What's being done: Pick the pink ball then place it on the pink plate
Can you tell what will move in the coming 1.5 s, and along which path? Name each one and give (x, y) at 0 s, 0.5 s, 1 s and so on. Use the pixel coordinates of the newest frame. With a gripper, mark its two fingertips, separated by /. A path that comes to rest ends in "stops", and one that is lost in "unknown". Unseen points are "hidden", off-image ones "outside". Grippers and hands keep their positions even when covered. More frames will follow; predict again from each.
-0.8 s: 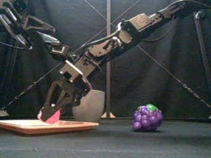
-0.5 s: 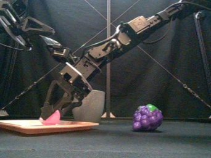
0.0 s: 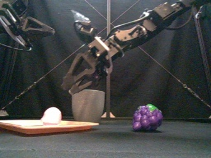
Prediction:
left gripper: (54, 31)/(53, 33) (54, 32)/(53, 34) (53, 34)/(52, 36) (52, 38)/(51, 40)
right gripper: (63, 89)/(70, 93) (111, 58)/(110, 68) (145, 41)/(141, 53) (167, 35)/(159, 48)

